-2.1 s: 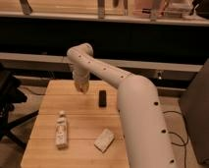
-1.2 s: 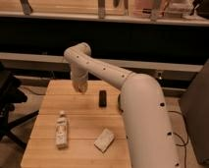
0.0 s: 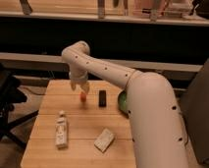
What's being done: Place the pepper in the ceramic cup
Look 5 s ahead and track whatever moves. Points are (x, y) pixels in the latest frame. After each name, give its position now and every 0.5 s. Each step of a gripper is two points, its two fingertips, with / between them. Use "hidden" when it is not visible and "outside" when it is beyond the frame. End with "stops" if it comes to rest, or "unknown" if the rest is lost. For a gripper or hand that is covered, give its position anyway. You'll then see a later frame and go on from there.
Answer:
red pepper: (83, 96) (87, 106) (86, 106) (85, 107) (85, 107) (85, 107) (85, 107) (85, 107) (85, 107) (86, 110) (84, 105)
robot's right gripper: (89, 96)/(74, 90) (86, 93)/(80, 91) (92, 99)/(78, 95) (96, 101)/(77, 94) (95, 106)/(77, 99) (95, 108)/(78, 101) (96, 109)/(79, 102) (96, 110)/(79, 104) (94, 110)/(81, 105) (89, 108)/(86, 107) (89, 102)/(87, 102)

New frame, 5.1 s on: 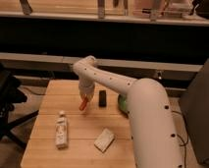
red pepper: (84, 104) (86, 100) (90, 99) (94, 97) (99, 95) (104, 94) (108, 95) (114, 96) (118, 99) (123, 101) (127, 104)
robot's right gripper: (89, 102)/(88, 101) (91, 98)/(90, 97) (94, 96)/(93, 96) (101, 96)/(97, 94) (105, 94)/(103, 93) (109, 94)/(107, 93) (114, 94)/(112, 93) (119, 95)/(117, 94) (123, 98)/(121, 97) (129, 101)/(127, 100) (133, 104)/(131, 102)

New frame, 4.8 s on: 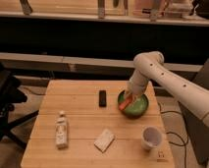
red pepper: (126, 103) (130, 106) (136, 110) (141, 117) (145, 123) (147, 127) (149, 129) (150, 130) (151, 131) stops
robot's right gripper: (131, 103)/(129, 101) (135, 106)/(133, 104) (140, 110)/(138, 108) (145, 116)/(143, 114) (150, 124)/(148, 122) (152, 127)/(150, 125) (154, 128)/(151, 126) (155, 130)/(153, 128) (157, 131)/(154, 129) stops

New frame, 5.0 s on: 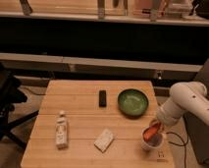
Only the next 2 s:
robot's right gripper: (157, 132)/(154, 130) (160, 135)/(152, 128) (161, 135)/(152, 128) (163, 137)/(150, 127) (164, 138)/(150, 126)

